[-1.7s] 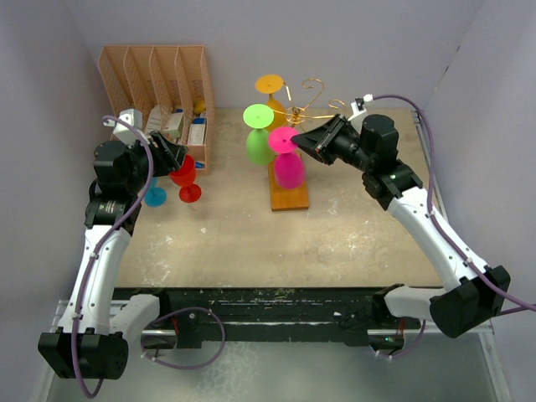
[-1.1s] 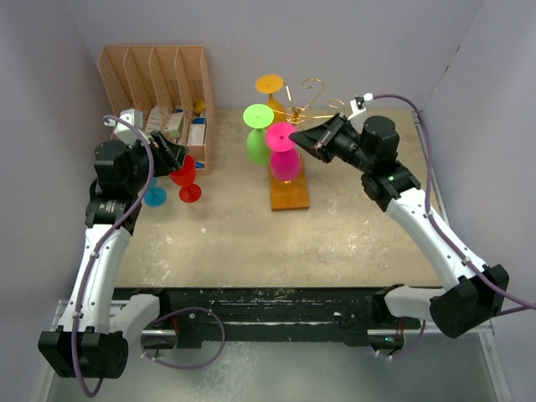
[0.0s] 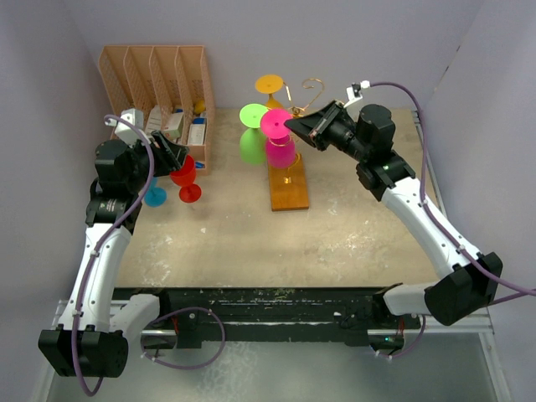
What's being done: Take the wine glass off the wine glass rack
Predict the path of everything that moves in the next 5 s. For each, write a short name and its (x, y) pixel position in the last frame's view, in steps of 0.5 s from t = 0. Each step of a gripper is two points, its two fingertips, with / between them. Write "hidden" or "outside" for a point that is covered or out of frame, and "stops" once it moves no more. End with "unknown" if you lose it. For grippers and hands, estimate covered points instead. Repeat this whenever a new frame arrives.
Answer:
pink wine glass: (279, 139) (294, 139) (298, 144) (304, 156) (323, 170) (334, 164) (285, 156) (258, 193) (229, 223) (228, 228) (223, 230)
robot's left gripper: (172, 150)/(187, 147) (173, 150)/(188, 148) (174, 150)/(188, 148) (174, 150)/(188, 148) (176, 151)/(190, 149) (175, 170)/(190, 169) (169, 185)/(185, 183) (180, 184)/(194, 183) (190, 194)/(203, 195) (205, 212)/(214, 214) (209, 216)/(209, 216)
robot's right gripper: (287, 123)/(287, 123) (303, 122)/(303, 122) (307, 131)/(307, 131) (312, 147)/(312, 147) (338, 183)/(338, 183) (324, 184)/(324, 184) (265, 209)/(265, 209) (255, 236)/(255, 236) (245, 258)/(245, 258) stops

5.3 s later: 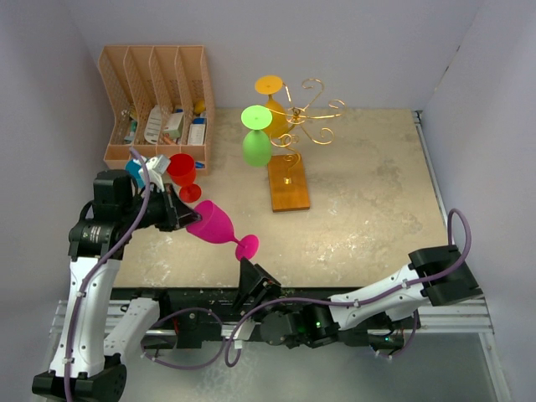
pink wine glass: (219, 227) (184, 211) (163, 209) (148, 206) stops
robot's left gripper: (201, 216)/(201, 216) (164, 205)/(164, 205) (137, 202)/(137, 202) (126, 205)/(126, 205) (125, 204)/(126, 203) (116, 210)/(134, 198) (105, 208)/(130, 187) (120, 189)/(145, 172) (147, 177)/(170, 171) stops
robot's right gripper: (253, 266)/(241, 260) (257, 267)/(245, 260) (250, 261)/(248, 245) (272, 257)/(281, 236) (290, 243)/(311, 221) (293, 242)/(314, 221) (289, 243)/(311, 220) (271, 182)/(300, 161) (275, 74)/(289, 76) (265, 101)/(274, 103) (268, 107)/(277, 109)

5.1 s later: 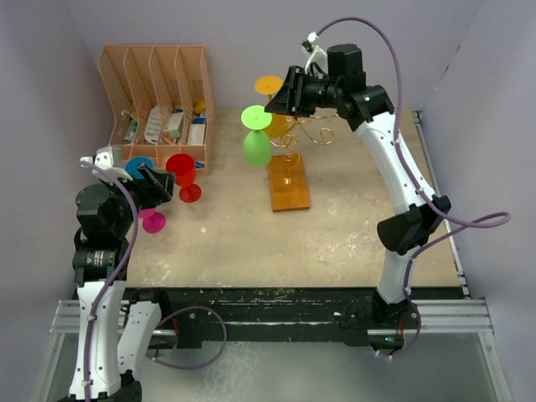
green wine glass: (257, 137) (257, 137) (256, 135) (262, 122) (260, 119) (257, 117) (268, 115) (274, 117) (268, 122) (265, 123) (263, 126)
orange wine glass: (274, 108) (274, 108) (274, 107) (278, 103) (277, 105) (277, 104) (282, 100) (280, 101) (269, 107) stops
robot's right gripper: (265, 109)/(275, 111) (263, 116)/(271, 118) (259, 118)/(262, 119) (262, 111)/(262, 111) (259, 111)/(259, 111) (258, 108)/(258, 108) (268, 105)/(268, 105) (278, 110)/(278, 110) (274, 113)/(274, 113) (272, 114)/(272, 114) (269, 116)/(269, 116)

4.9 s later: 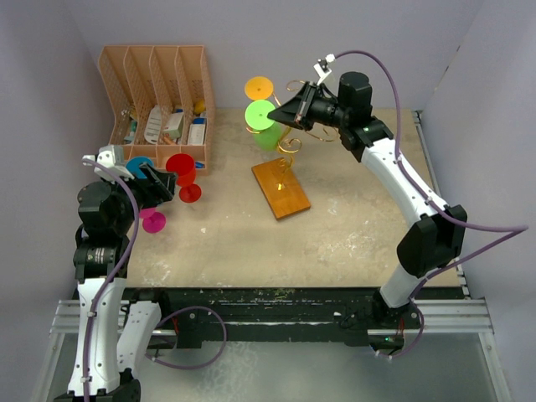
green wine glass: (264, 126) (259, 127) (255, 131) (254, 133) (255, 134) (256, 138) (261, 147) (256, 152) (221, 181) (243, 209) (253, 204)
orange wine glass: (265, 108) (261, 109) (258, 111) (258, 112) (255, 114) stops
robot's left gripper: (152, 178)/(175, 173) (152, 178)/(176, 173) (153, 178)/(176, 172) (153, 178)/(176, 172) (153, 178)/(176, 172) (153, 178)/(176, 172) (153, 178)/(176, 172) (153, 178)/(176, 172) (153, 178)/(176, 173) (158, 180)/(181, 173) (193, 198)/(208, 196)
robot's right gripper: (270, 115)/(270, 115) (266, 116)/(266, 116) (262, 118)/(262, 118) (262, 121)/(262, 121) (264, 122)/(264, 122) (268, 128)/(268, 128) (273, 138)/(273, 138) (265, 146)/(265, 146) (228, 183)/(228, 183) (239, 248)/(239, 248) (256, 241)/(256, 241)

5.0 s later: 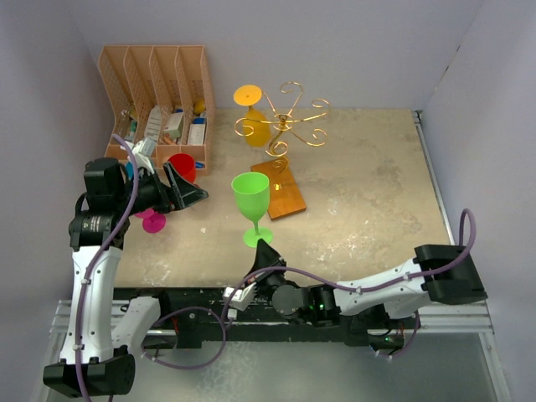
green wine glass: (253, 203) (231, 221) (223, 225) (217, 222) (191, 200) (178, 198) (179, 195) (178, 200) stops
robot's left gripper: (191, 195)/(206, 193) (197, 210)/(210, 209) (201, 213)/(208, 212) (200, 211)/(200, 211) (175, 194)/(175, 194) (160, 191)/(160, 191) (161, 188)/(161, 188) (162, 193)/(163, 192) (156, 194)/(168, 191) (150, 180)/(165, 176) (143, 177)/(163, 171)
robot's right gripper: (258, 241)/(258, 241) (250, 248)/(250, 248) (245, 251)/(245, 251) (248, 249)/(245, 248) (254, 245)/(253, 238) (258, 240)/(263, 227) (266, 238)/(273, 224) (267, 236)/(275, 223) (268, 237)/(276, 224) (262, 233)/(272, 218) (222, 100)/(243, 85)

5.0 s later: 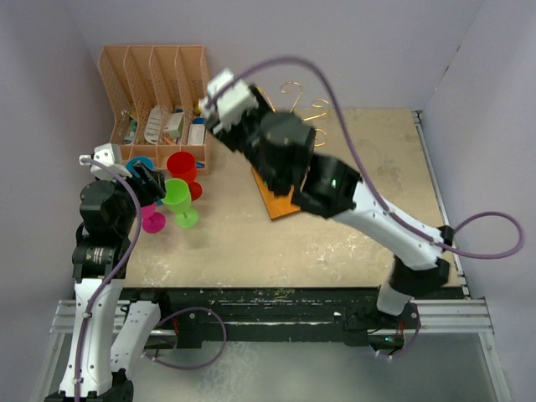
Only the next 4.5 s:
robot's left gripper: (142, 176)/(162, 171) (147, 179)/(167, 174) (148, 179)/(167, 175) (148, 179)/(168, 175) (171, 133)/(189, 125) (214, 104)/(218, 92) (227, 88)/(230, 78) (234, 95)/(236, 84) (238, 97)/(239, 90) (242, 99)/(242, 97)
robot's right gripper: (224, 110)/(244, 94) (272, 58)/(278, 60) (259, 81)/(265, 84) (261, 88)/(269, 90) (298, 79)/(308, 79) (361, 115)/(373, 111) (344, 129)/(357, 126) (346, 129)/(359, 125) stops

